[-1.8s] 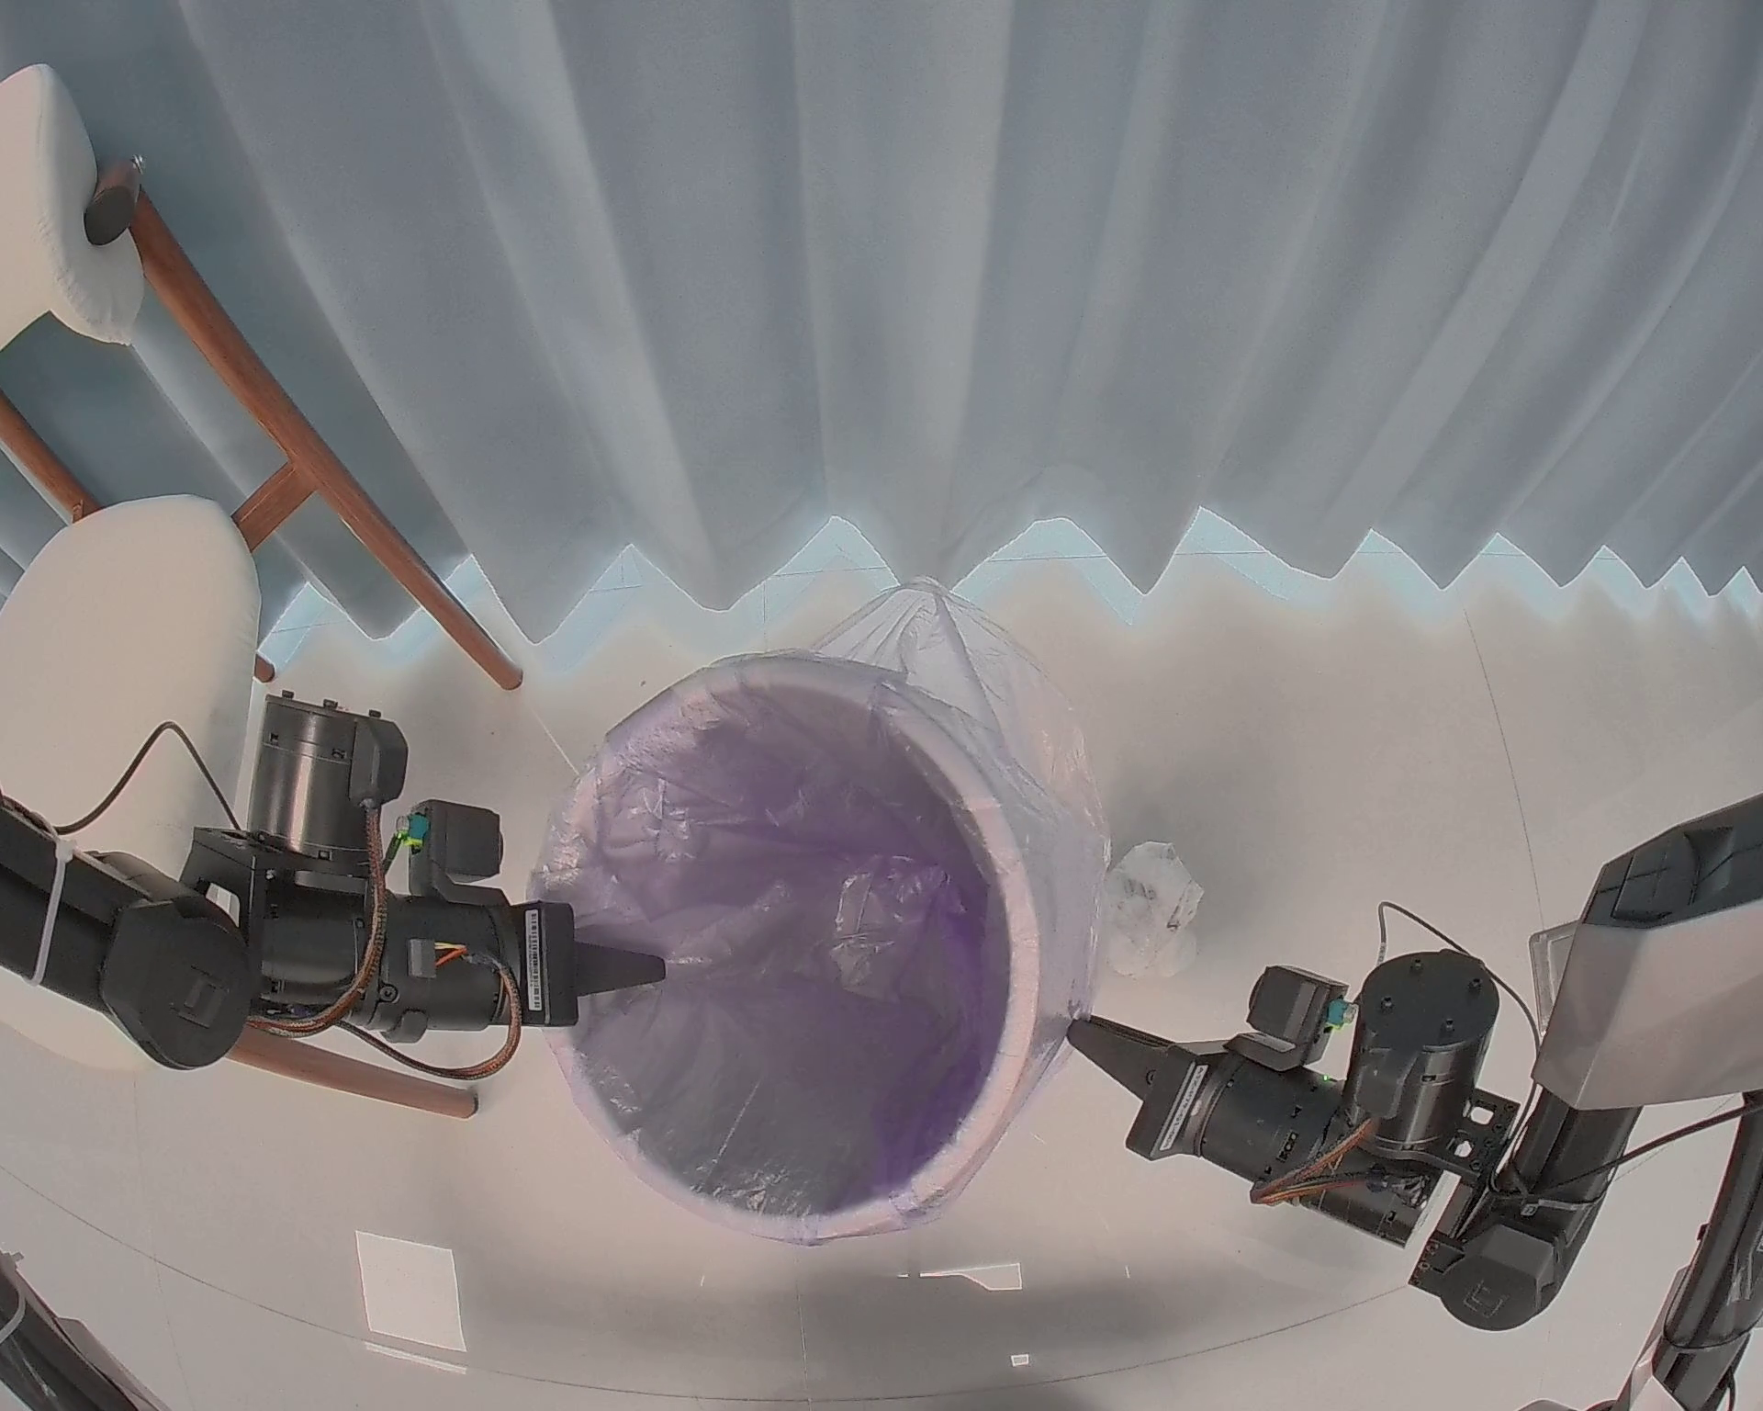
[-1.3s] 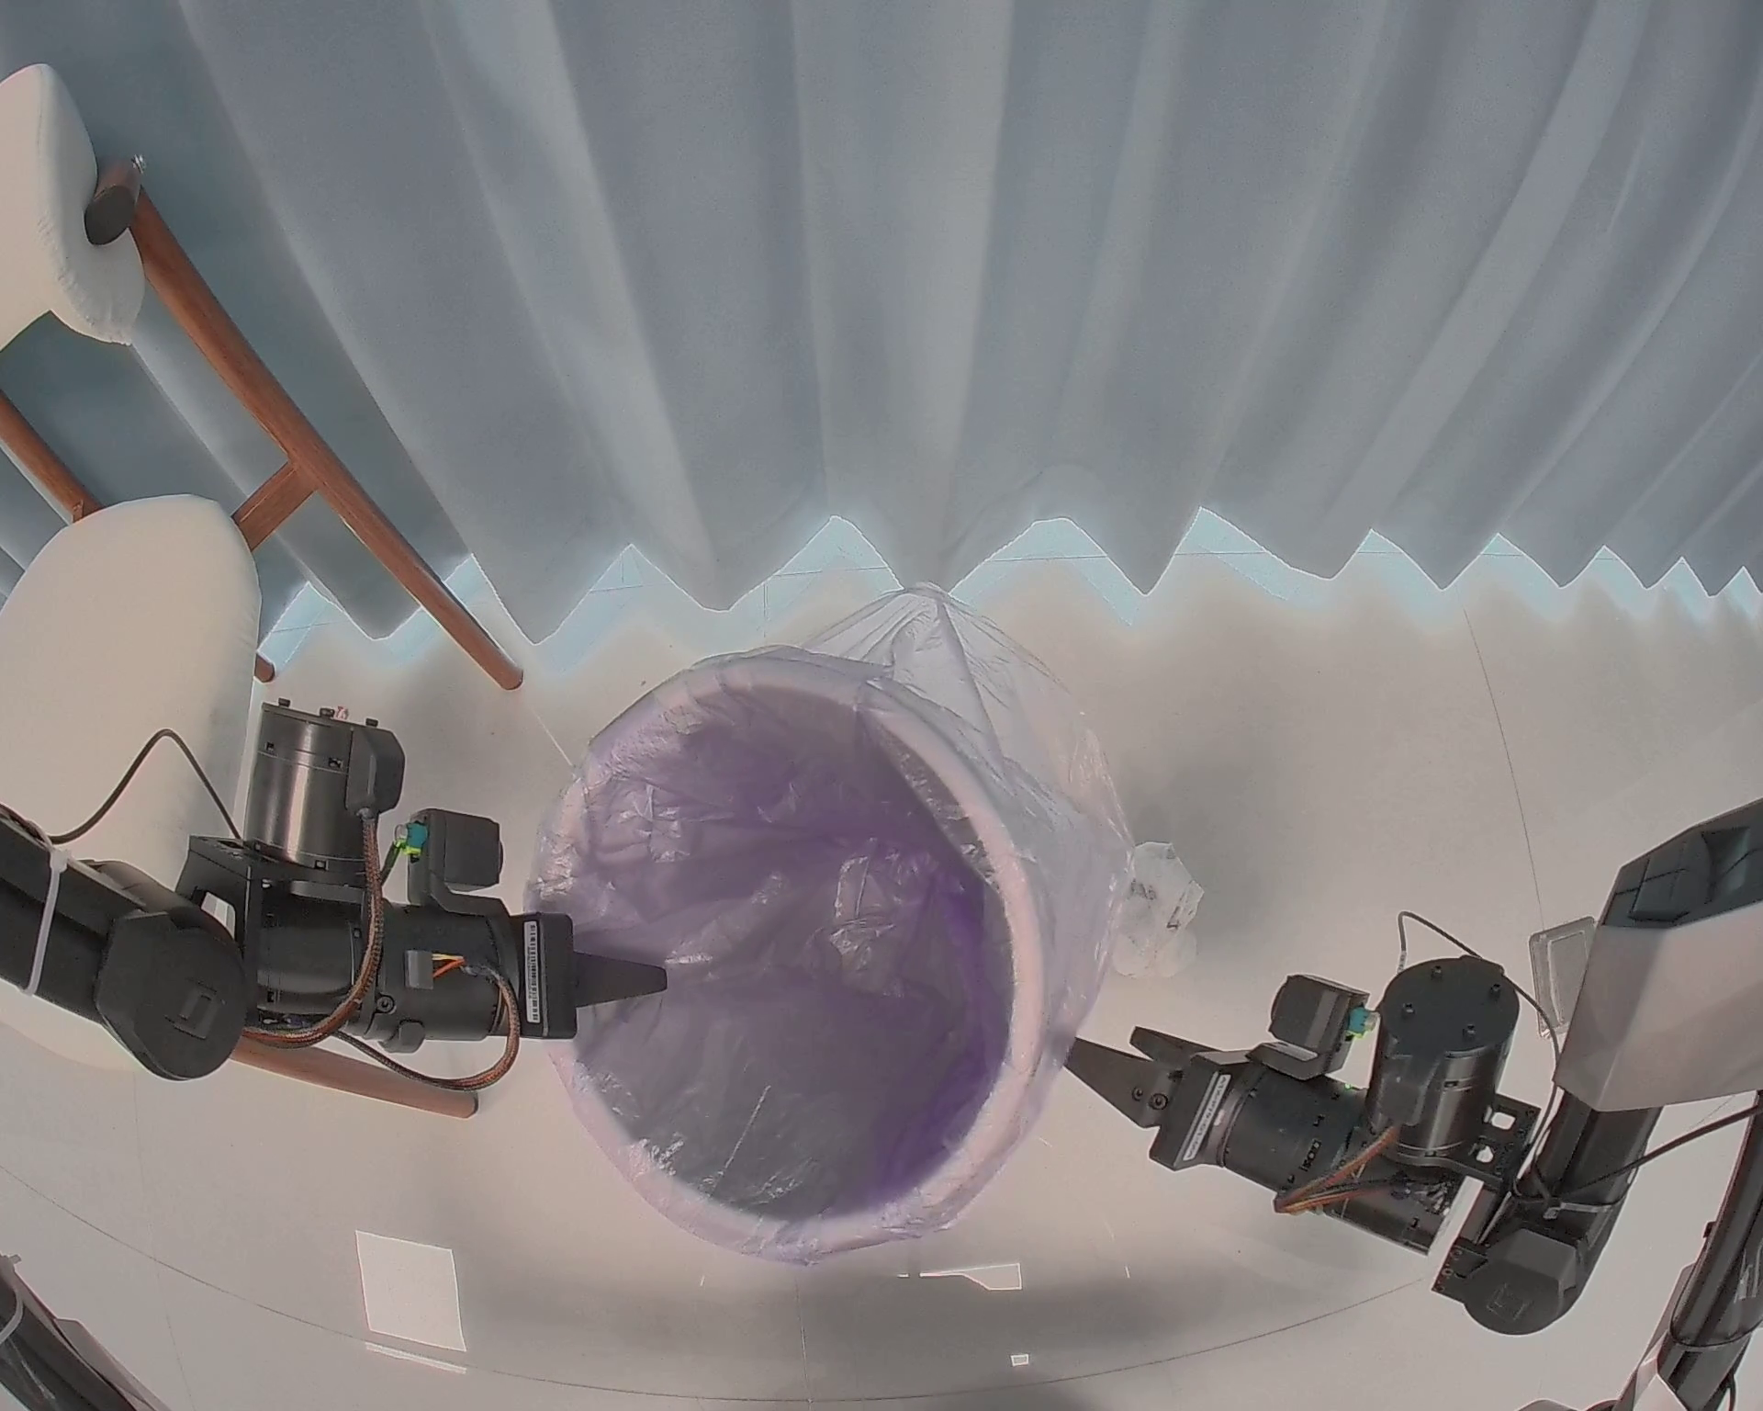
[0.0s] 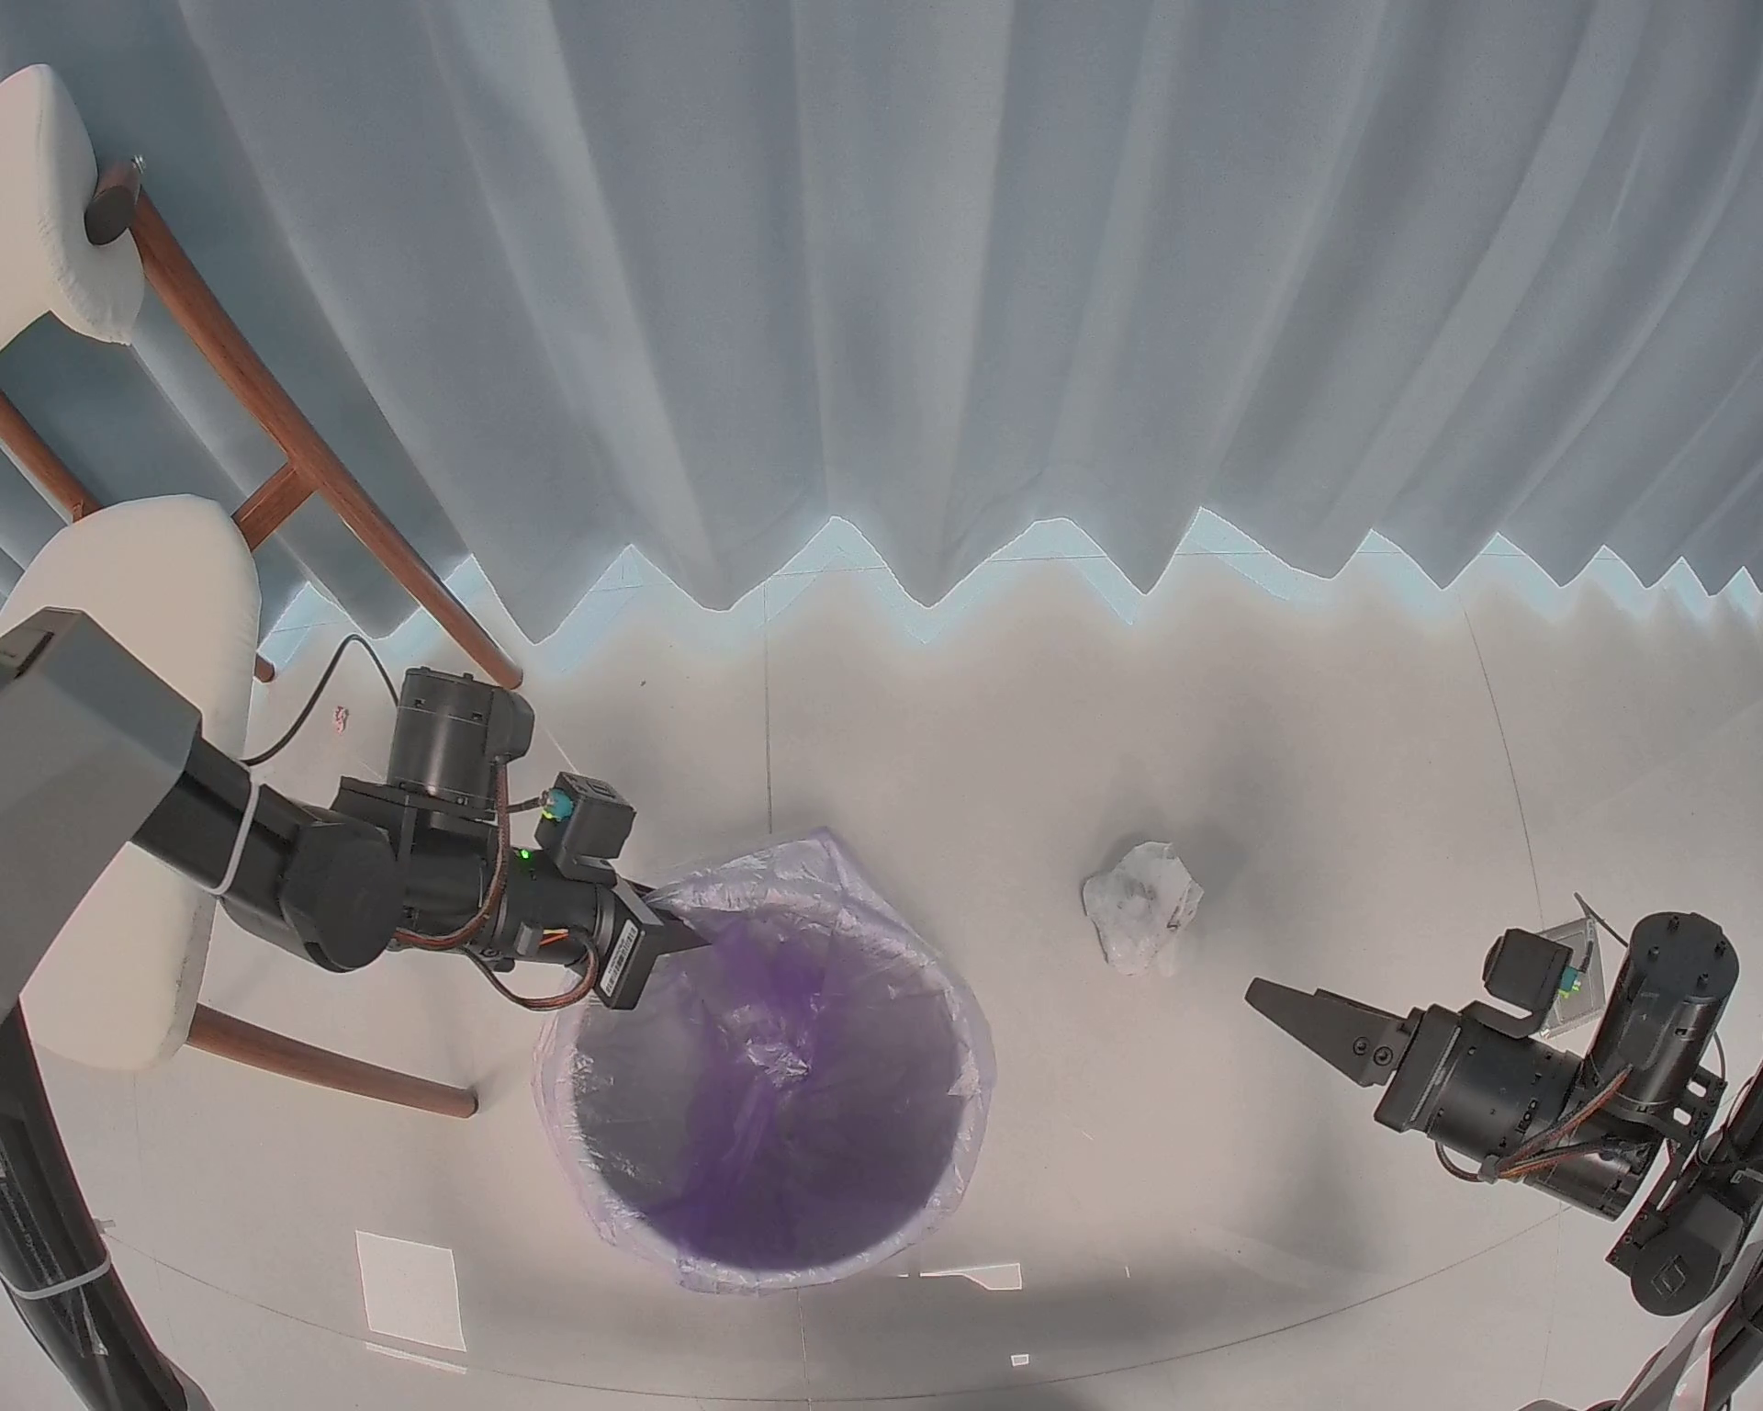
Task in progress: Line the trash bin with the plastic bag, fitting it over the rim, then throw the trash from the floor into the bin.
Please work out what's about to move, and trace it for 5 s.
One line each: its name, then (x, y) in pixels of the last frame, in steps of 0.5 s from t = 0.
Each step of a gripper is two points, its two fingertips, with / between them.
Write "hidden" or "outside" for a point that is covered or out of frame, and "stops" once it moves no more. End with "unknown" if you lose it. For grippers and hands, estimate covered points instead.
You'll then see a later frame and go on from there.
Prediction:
round trash bin: (766, 1069) (838, 990) (875, 944) (858, 948) (841, 953) (837, 954) (849, 952) (873, 926) (894, 888) (886, 908) (858, 936)
purple plastic bag: (766, 1067) (838, 987) (877, 942) (867, 949) (856, 955) (854, 956) (864, 956) (880, 935) (897, 896) (890, 922) (861, 953)
robot's left gripper: (704, 911)/(716, 922) (766, 797)/(778, 805) (772, 779)/(848, 825) (682, 745)/(786, 795) (551, 968)/(685, 979) (602, 1071)/(736, 1020) (672, 1047)/(756, 1009) (702, 946)/(717, 943) (756, 789)/(770, 795) (756, 818)/(769, 825) (706, 822)/(795, 862)
robot's right gripper: (1254, 1007)/(1313, 1016) (1259, 999)/(1320, 1011) (1265, 990)/(1328, 1006) (1268, 986)/(1331, 1002) (1275, 976)/(1340, 996) (1278, 969)/(1343, 996) (1281, 965)/(1345, 994) (1281, 964)/(1345, 994) (1287, 957)/(1350, 988) stops

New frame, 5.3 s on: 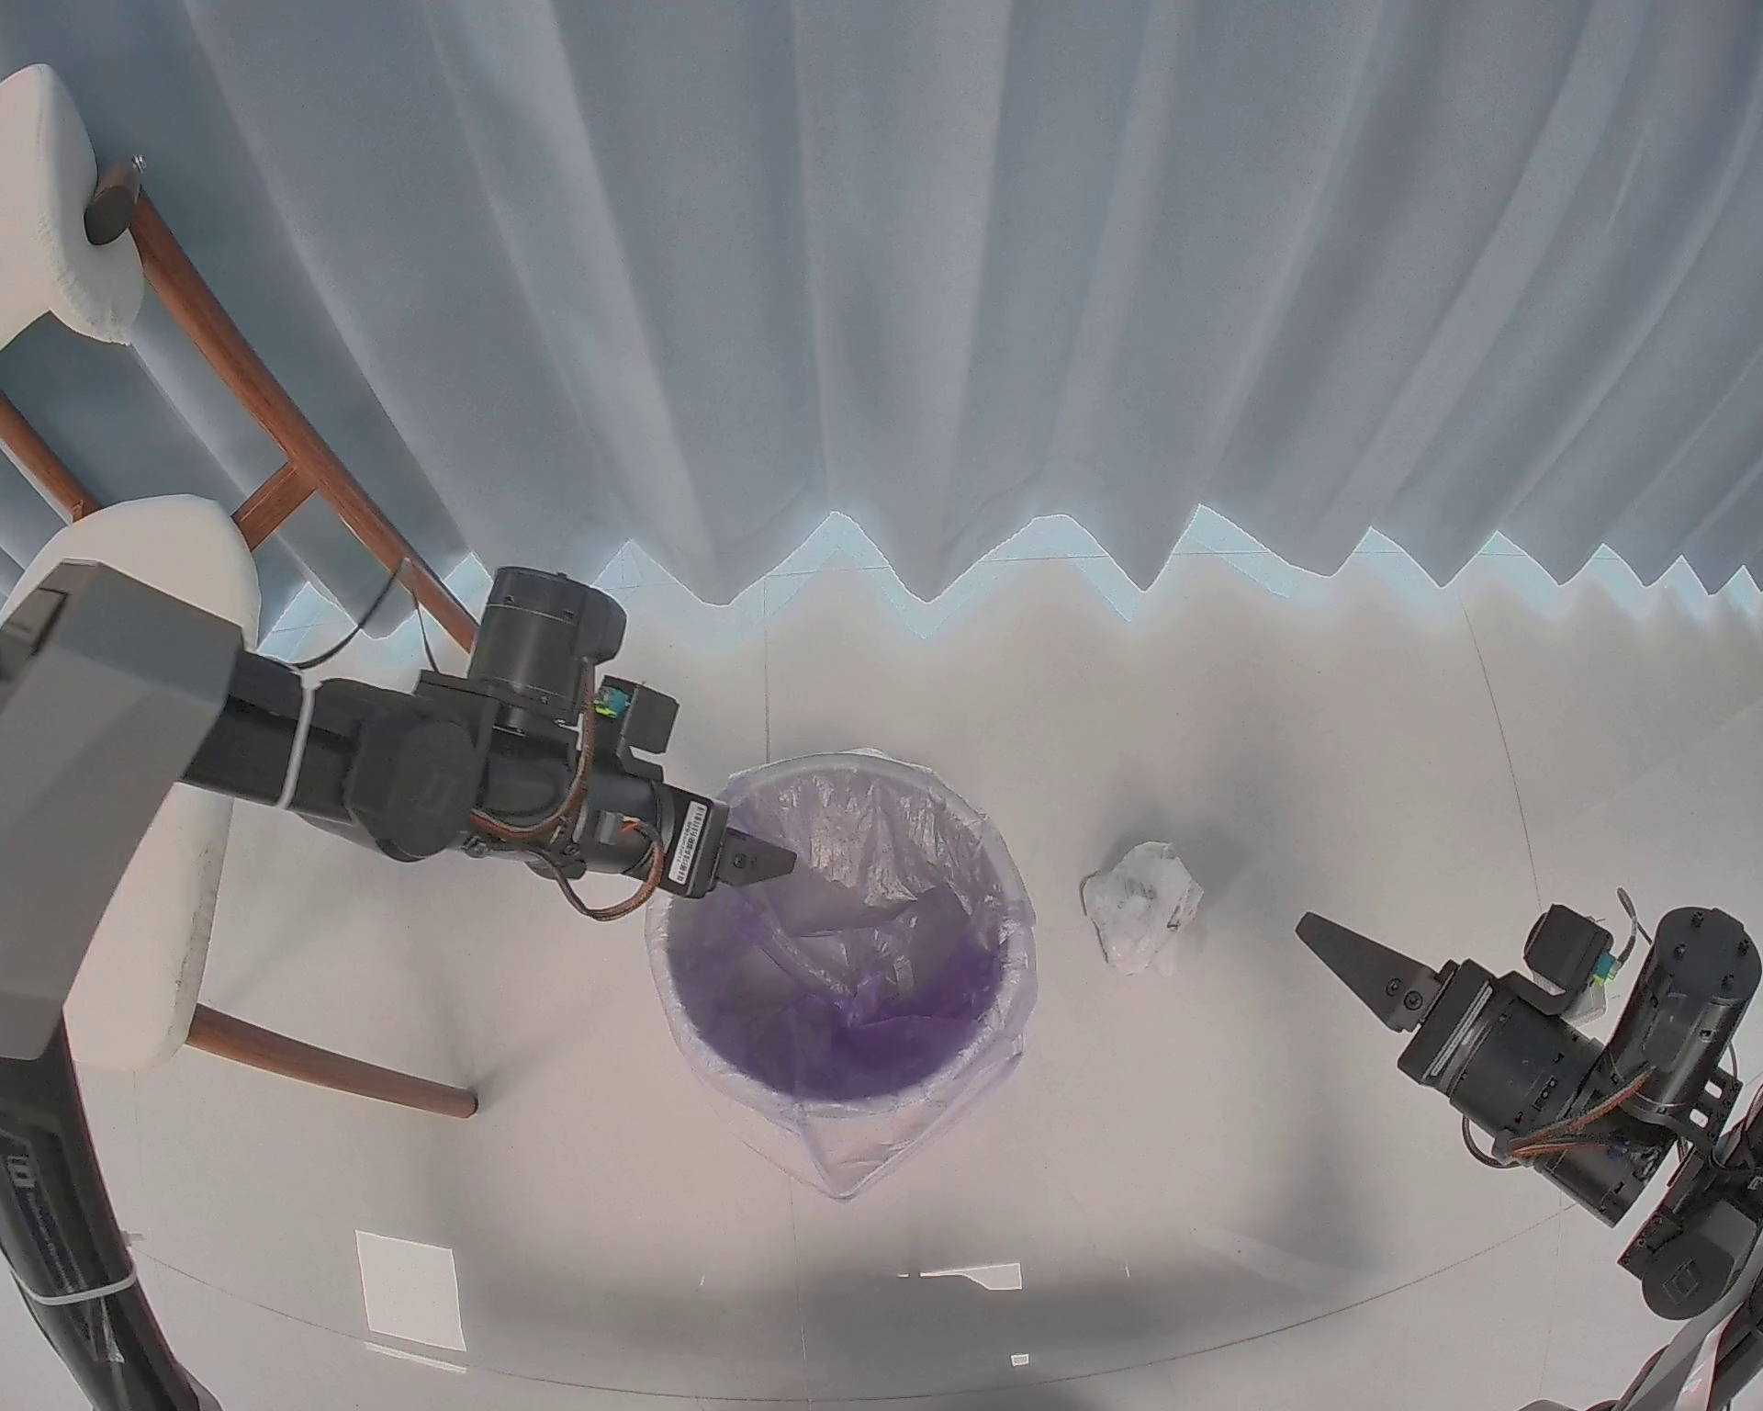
robot's left gripper: (666, 807)/(786, 850) (476, 756)/(616, 773) (207, 928)/(218, 824) (162, 1098)/(174, 1108) (106, 1039)/(154, 1040) (34, 922)/(93, 912) (35, 911)/(100, 904) (54, 918)/(124, 909) (69, 927)/(143, 922) (76, 947)/(152, 943) (68, 959)/(143, 958)
robot's right gripper: (1303, 940)/(1367, 975) (1318, 923)/(1374, 971) (1361, 883)/(1391, 968) (1378, 991)/(1412, 1081) (1360, 998)/(1431, 1056) (1264, 933)/(1359, 942) (1107, 912)/(1214, 914) (1067, 792)/(1182, 799) (1120, 855)/(1222, 850) (1112, 860)/(1207, 854) (1113, 863)/(1205, 858)

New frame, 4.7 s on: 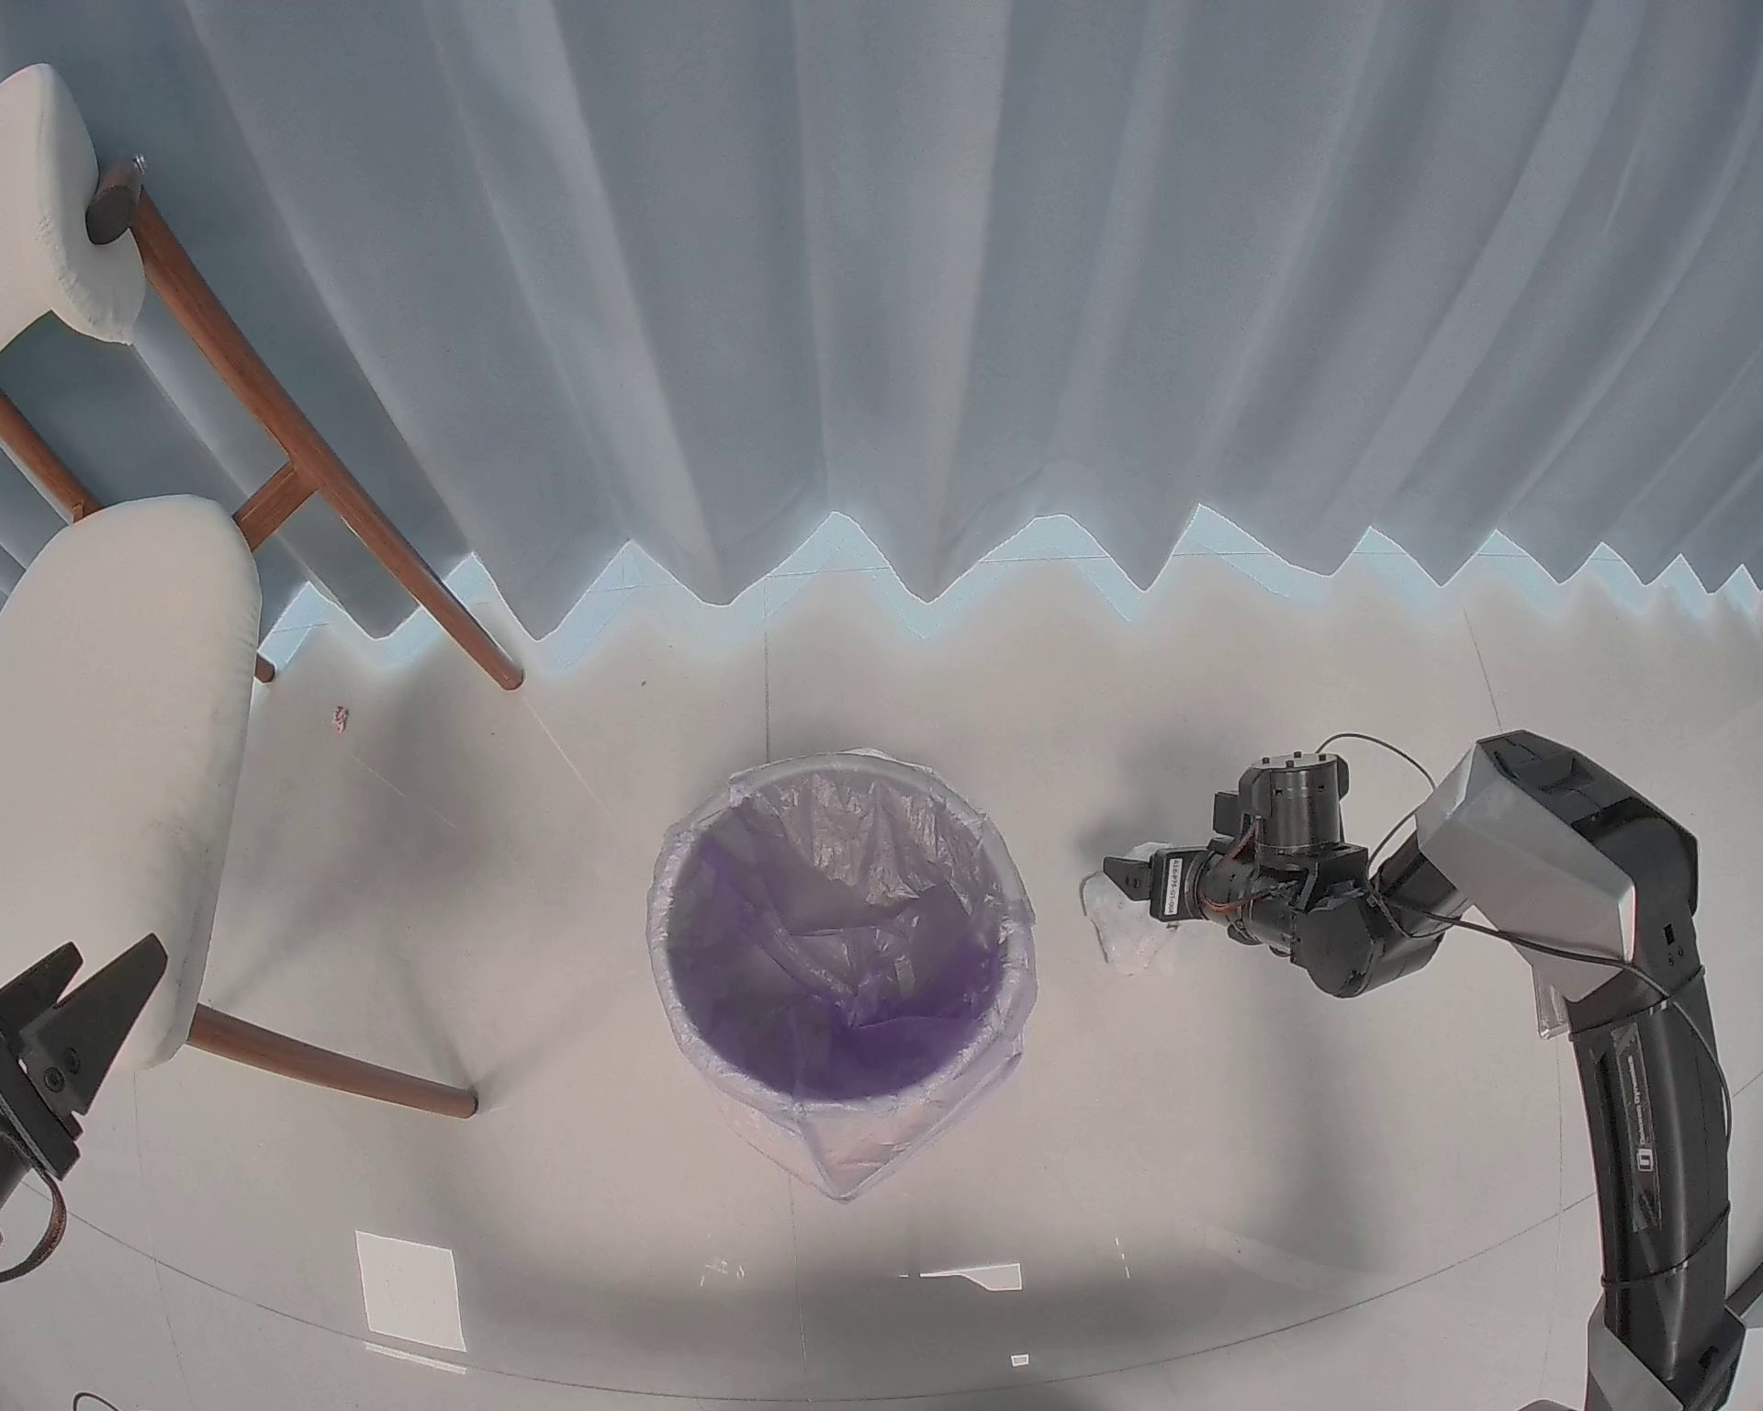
crumpled white trash: (1140, 907) (1140, 907) (1140, 907) (1146, 903) (1202, 860) (1292, 793) (1381, 725) (1331, 805) (1193, 920) (1029, 1025) (906, 1031)
robot's left gripper: (73, 951)/(149, 948) (65, 962)/(139, 962) (59, 964)/(131, 966) (54, 969)/(125, 973) (50, 987)/(123, 997) (89, 1090)/(179, 1163) (129, 1190)/(248, 1270) (103, 1188)/(219, 1248) stops
robot's right gripper: (1111, 869)/(1205, 862) (1116, 853)/(1208, 848) (1124, 872)/(1216, 865) (1167, 875)/(1175, 874) (1208, 892)/(1216, 891) (1319, 754)/(1328, 754) (1444, 671)/(1453, 671) (1411, 758)/(1420, 752) (1242, 888)/(1252, 878) (1085, 989)/(1095, 977) (924, 1007)/(935, 996)

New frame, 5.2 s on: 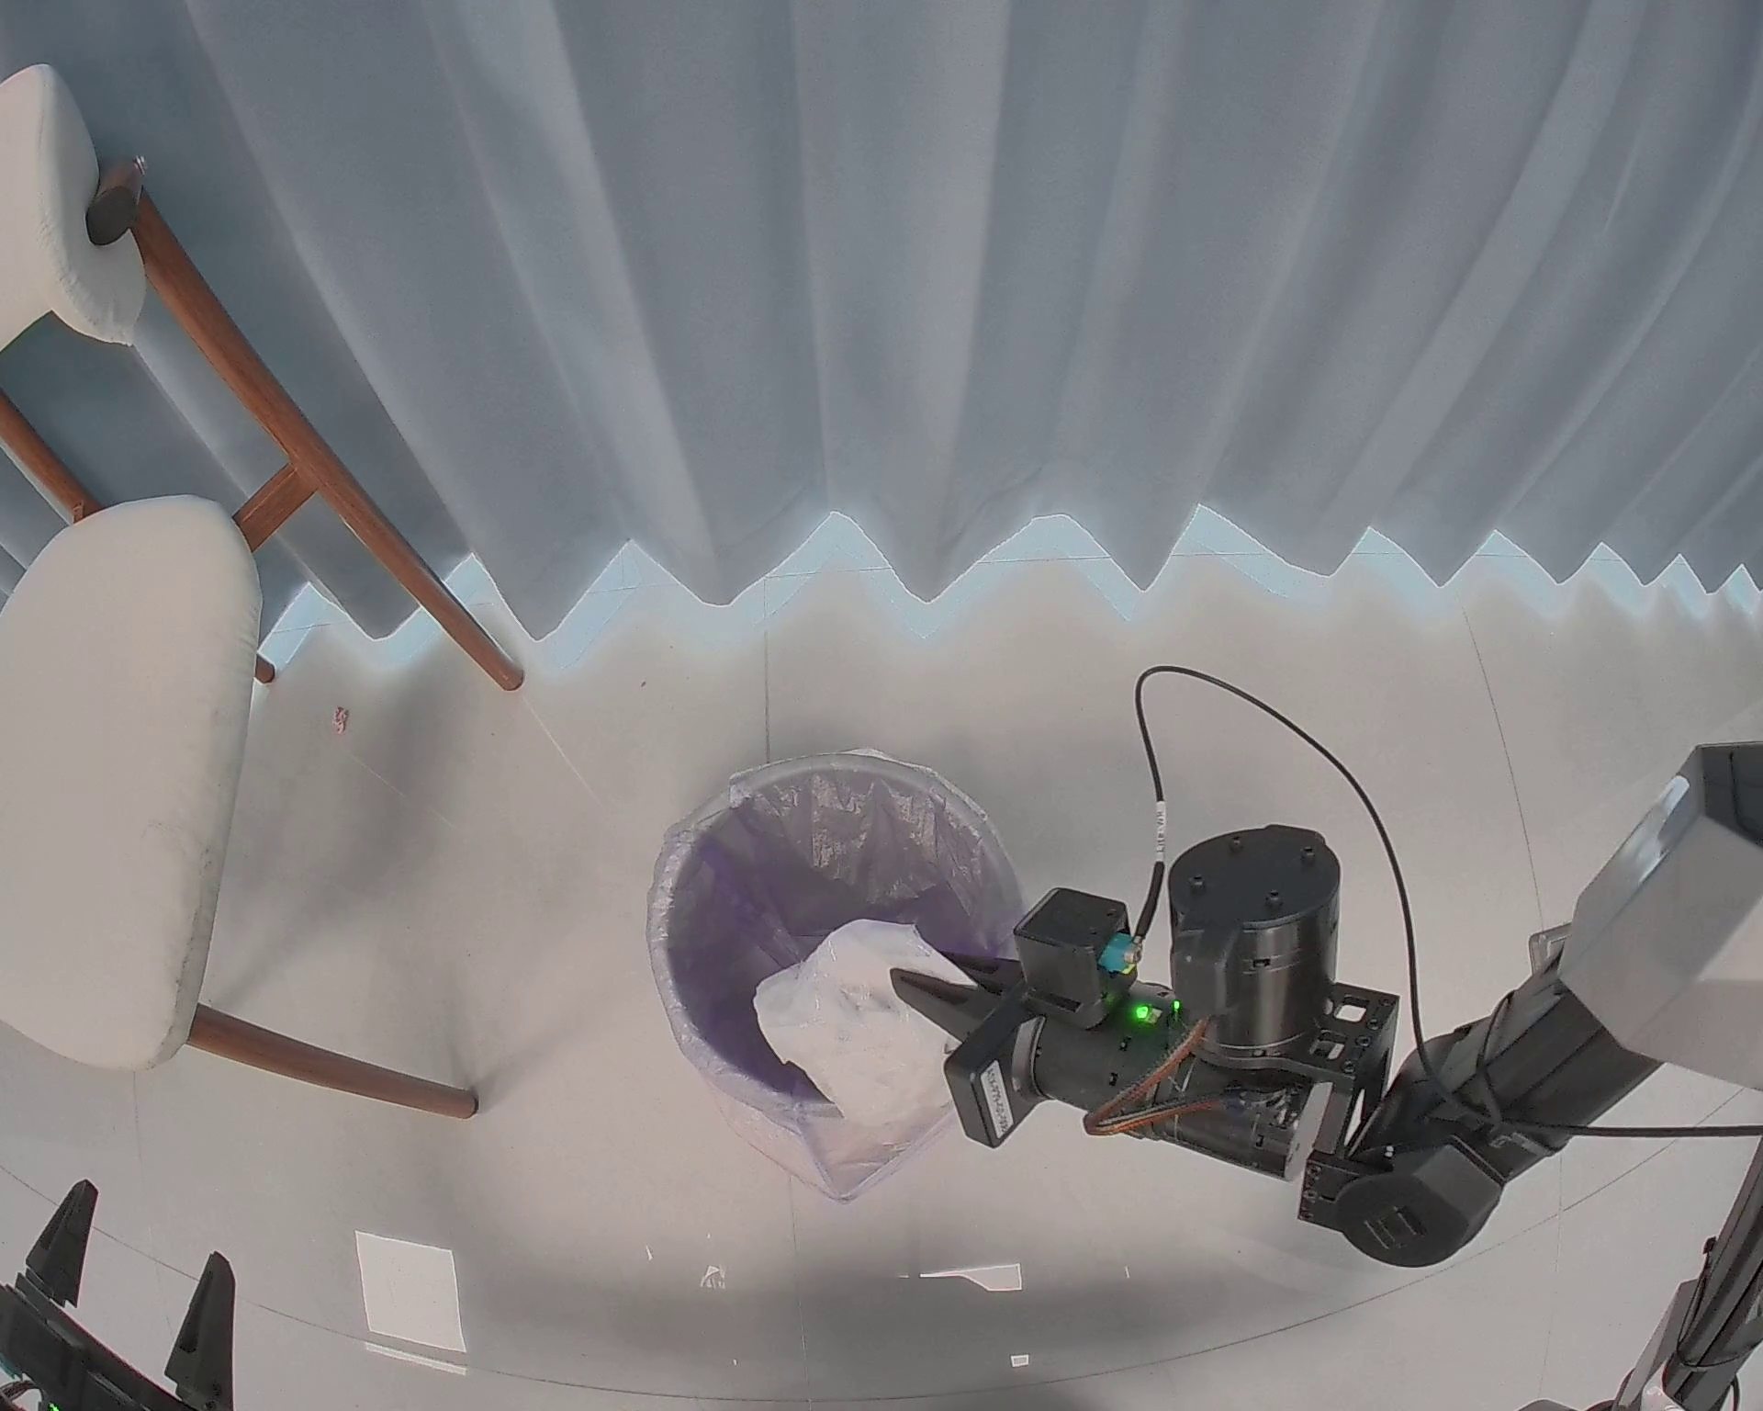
crumpled white trash: (865, 1022) (837, 976) (862, 951) (846, 934) (832, 926) (830, 932) (837, 942) (849, 954) stops
robot's right gripper: (899, 988)/(910, 977) (864, 947)/(876, 938) (888, 921)/(898, 914) (872, 909)/(883, 903) (859, 902)/(870, 896) (857, 905)/(867, 899) (855, 912)/(869, 904) (795, 941)/(921, 879) (808, 919)/(940, 856) (895, 851)/(1042, 795) (1145, 813)/(1284, 772)

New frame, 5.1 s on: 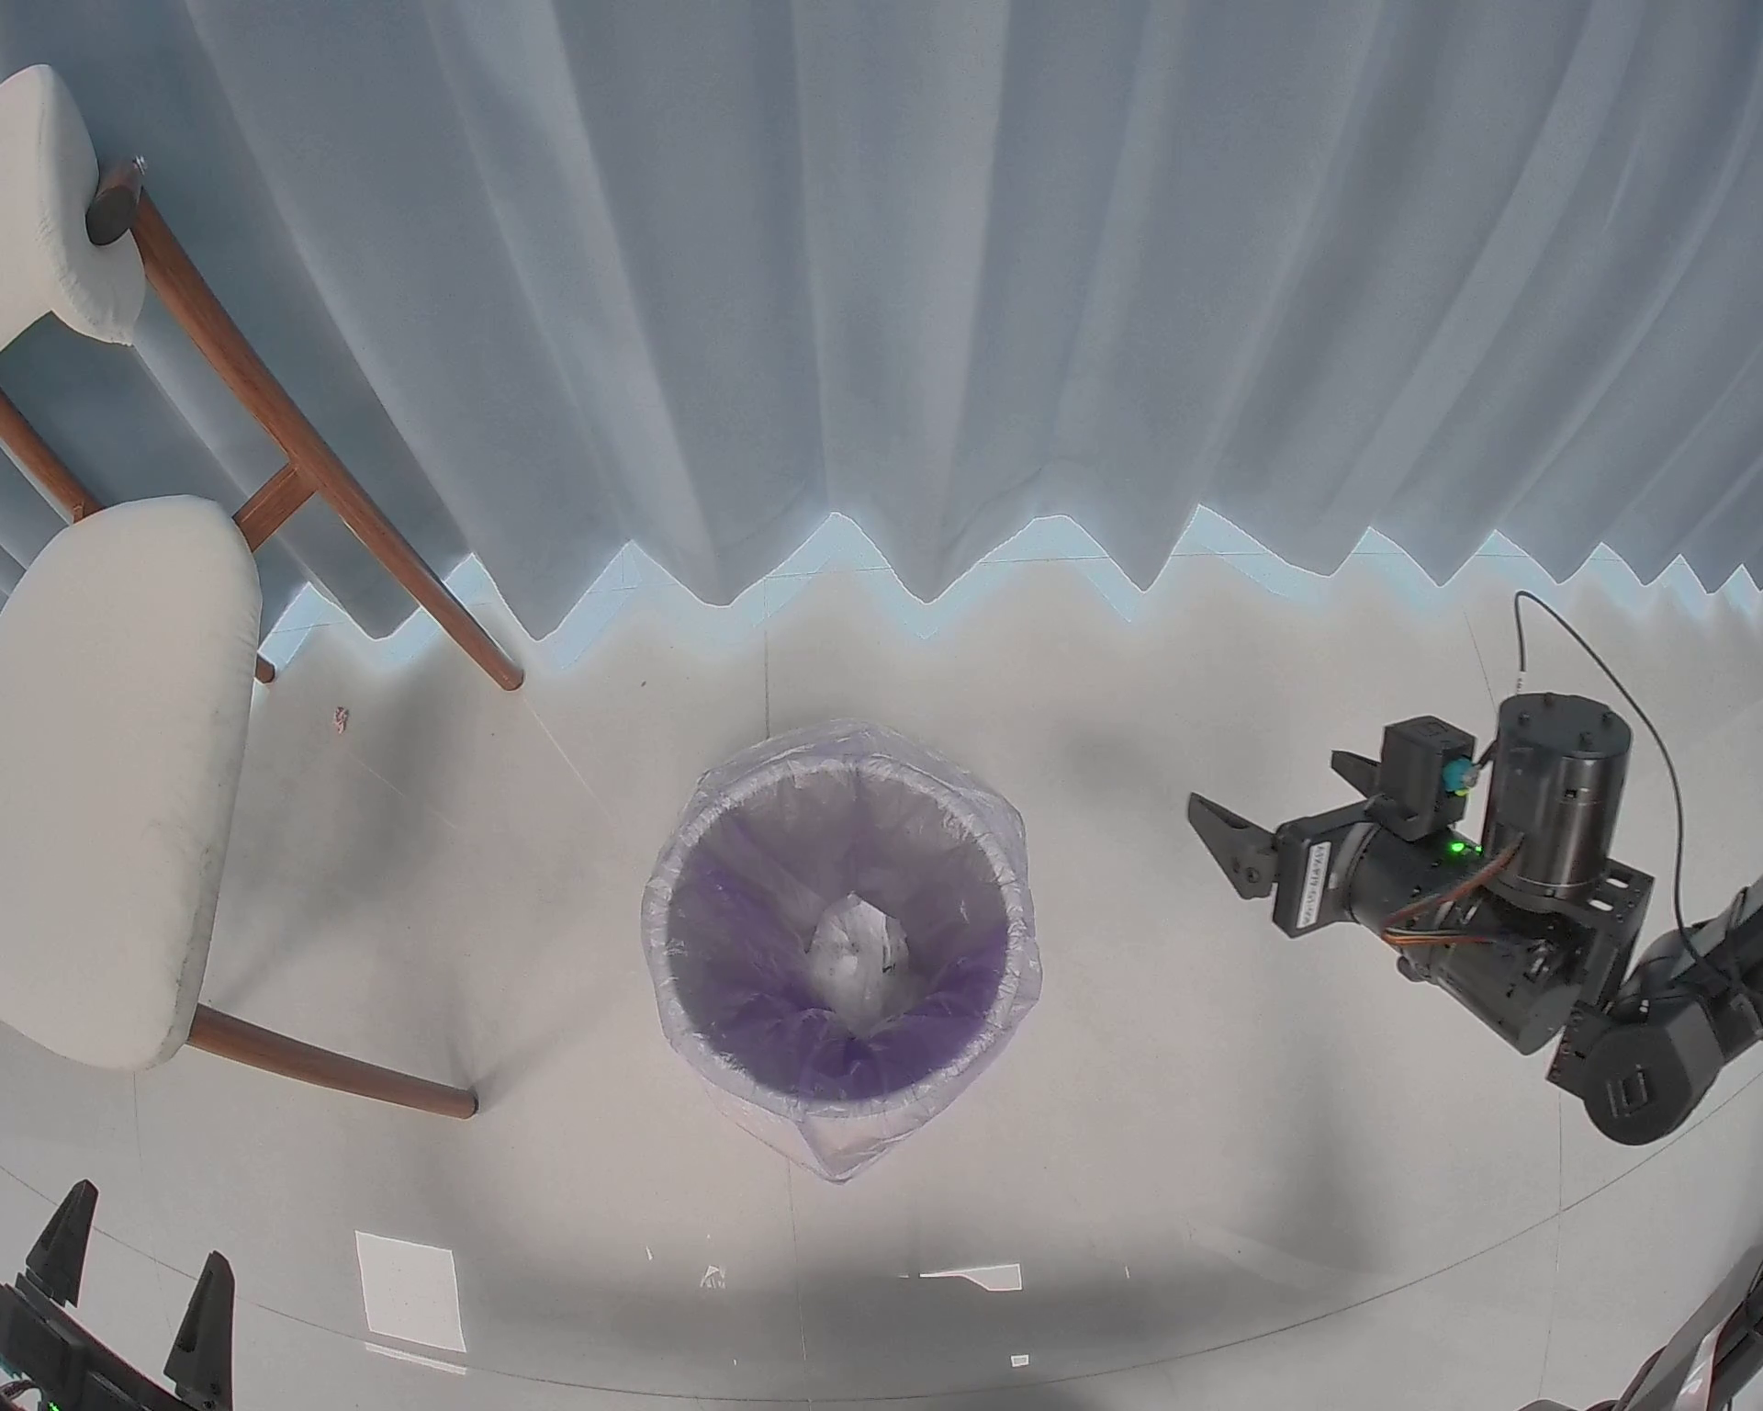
robot's right gripper: (1196, 815)/(1332, 776) (1361, 877)/(1485, 833) (1503, 952)/(1613, 903) (1591, 971)/(1693, 926) (1603, 1095)/(1703, 1034) (1629, 1212)/(1726, 1131) (1610, 1259)/(1710, 1141) (1658, 1192)/(1744, 1115) (1712, 1129)/outside (1655, 1193)/(1755, 1101) (1711, 1130)/outside

